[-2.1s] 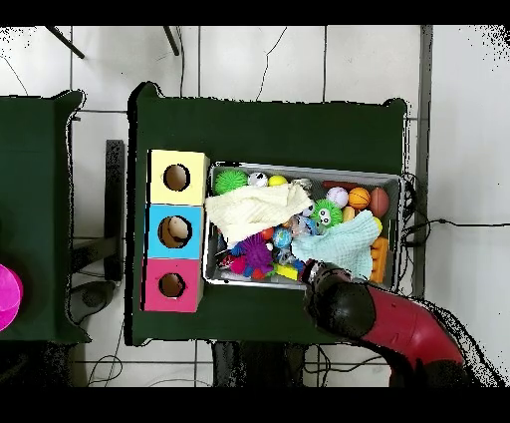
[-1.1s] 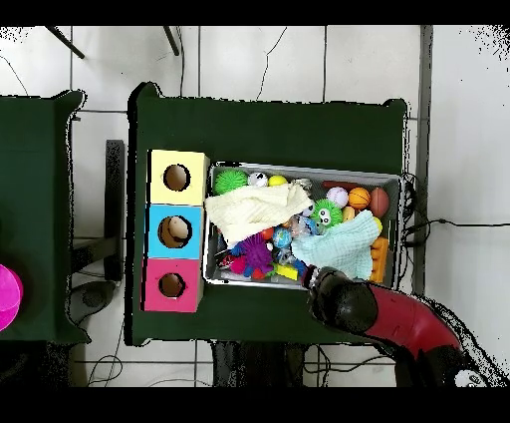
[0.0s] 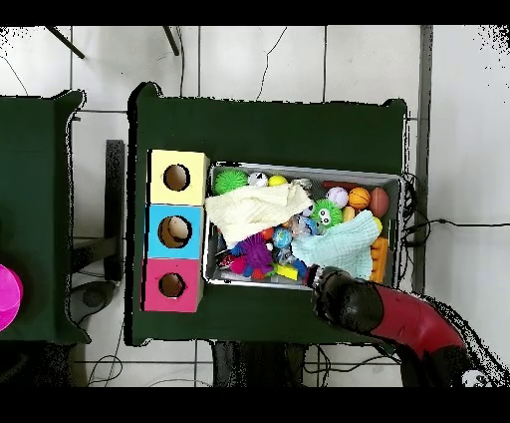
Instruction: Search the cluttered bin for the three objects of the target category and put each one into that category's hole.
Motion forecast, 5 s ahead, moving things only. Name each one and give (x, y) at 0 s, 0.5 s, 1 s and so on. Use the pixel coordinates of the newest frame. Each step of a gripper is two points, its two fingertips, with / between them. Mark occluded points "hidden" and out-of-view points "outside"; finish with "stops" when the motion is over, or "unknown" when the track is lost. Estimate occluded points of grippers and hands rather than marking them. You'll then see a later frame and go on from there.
light blue cloth: (341, 246) (341, 246) (341, 246) (341, 246) (341, 246) (341, 246) (342, 245) (342, 246) (334, 252) (329, 255) (322, 255)
gripper: (318, 270)/(333, 275) (314, 263)/(329, 267) (305, 259)/(319, 263) (304, 263)/(318, 266) (309, 261)/(318, 264) (314, 262)/(314, 262) (320, 257)/(320, 257) (338, 259)/(338, 259) (344, 266)/(344, 266) (345, 276)/(345, 276) (338, 276)/(338, 276)

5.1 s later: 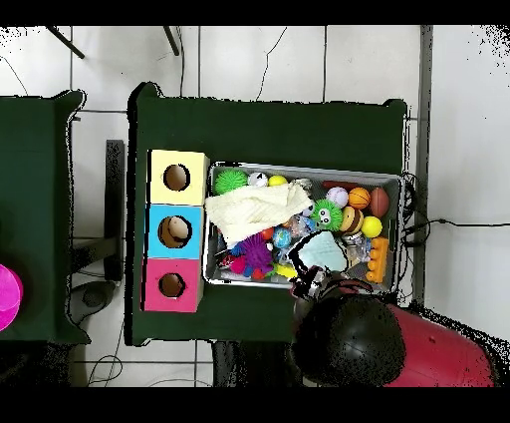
light blue cloth: (320, 255) (298, 260) (286, 262) (283, 259) (282, 255) stops
gripper: (331, 276)/(331, 276) (305, 282)/(305, 282) (295, 283)/(295, 283) (292, 275)/(292, 275) (281, 272)/(300, 279) (281, 269)/(299, 275) (283, 264)/(302, 270) (288, 251)/(304, 256) (286, 255)/(301, 260) (286, 256)/(302, 262) (284, 262)/(298, 267)

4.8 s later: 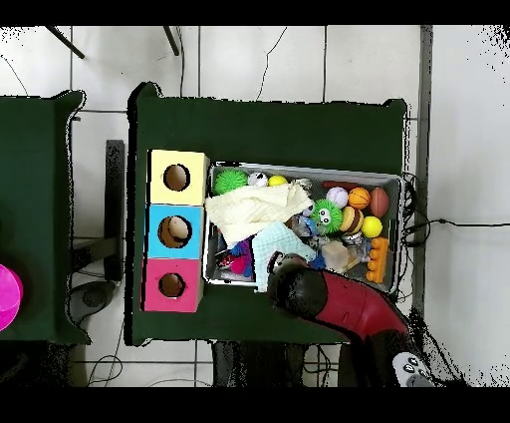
light blue cloth: (281, 254) (281, 254) (281, 254) (282, 253) (282, 253) (282, 253) (283, 251) (287, 250) (330, 251) (363, 267) (364, 260)
gripper: (285, 259)/(301, 264) (282, 262)/(296, 267) (283, 262)/(298, 267) (288, 262)/(299, 266) (294, 266)/(294, 266) (297, 264)/(297, 264) (306, 269)/(306, 269) (313, 267)/(313, 267) (347, 273)/(347, 273) (381, 278)/(381, 278) (383, 272)/(383, 272)

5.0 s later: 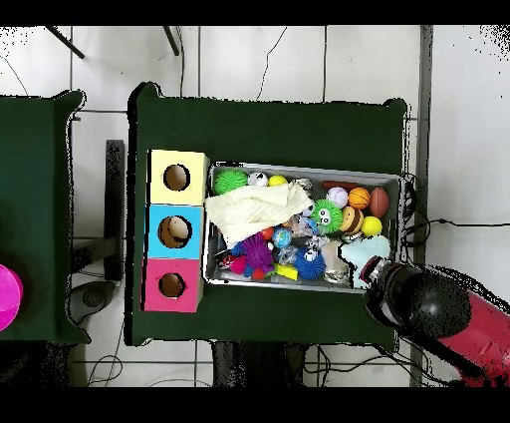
light blue cloth: (364, 260) (351, 259) stops
gripper: (382, 272)/(382, 272) (369, 261)/(386, 270) (366, 259)/(382, 267) (331, 242)/(348, 247) (292, 237)/(309, 240) (274, 238)/(291, 241) (271, 228)/(287, 231) (276, 201)/(292, 205) (282, 178)/(298, 182) (282, 166)/(298, 170) (272, 171)/(288, 174)

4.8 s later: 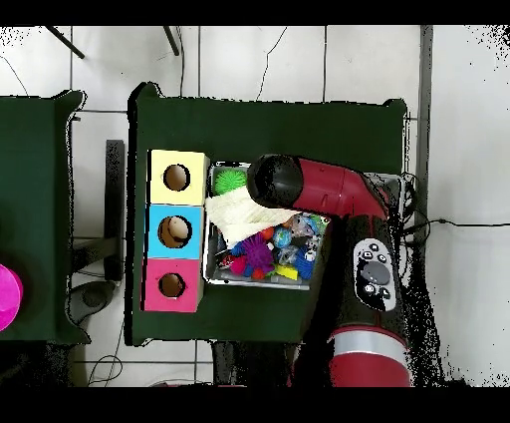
gripper: (277, 166)/(293, 170) (272, 174)/(287, 177) (284, 172)/(299, 175) (296, 171)/(312, 175) (296, 171)/(312, 175) (291, 185)/(307, 190) (284, 197)/(300, 201) (270, 197)/(285, 200) (268, 200)/(283, 203) (270, 199)/(284, 202) (281, 199)/(282, 199)

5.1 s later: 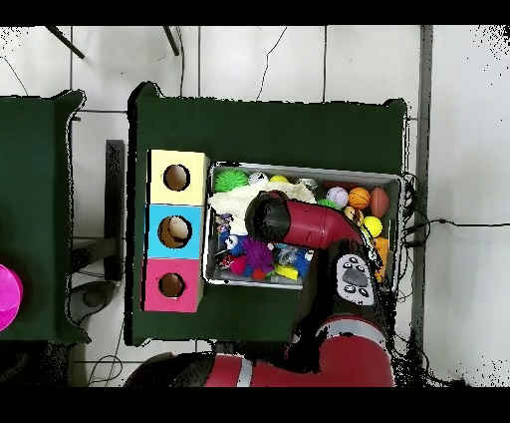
cream cloth: (260, 205) (261, 204) (264, 204) (280, 203) (295, 201) (307, 203) (312, 208) (317, 210) (326, 211) (340, 210) (351, 213)
gripper: (282, 199)/(282, 199) (283, 195)/(283, 195) (288, 196)/(288, 196) (305, 200)/(305, 200) (320, 202)/(320, 202) (333, 204)/(333, 204) (338, 211)/(338, 211) (340, 212)/(340, 212) (345, 215)/(345, 215) (360, 216)/(360, 216) (371, 219)/(371, 219)

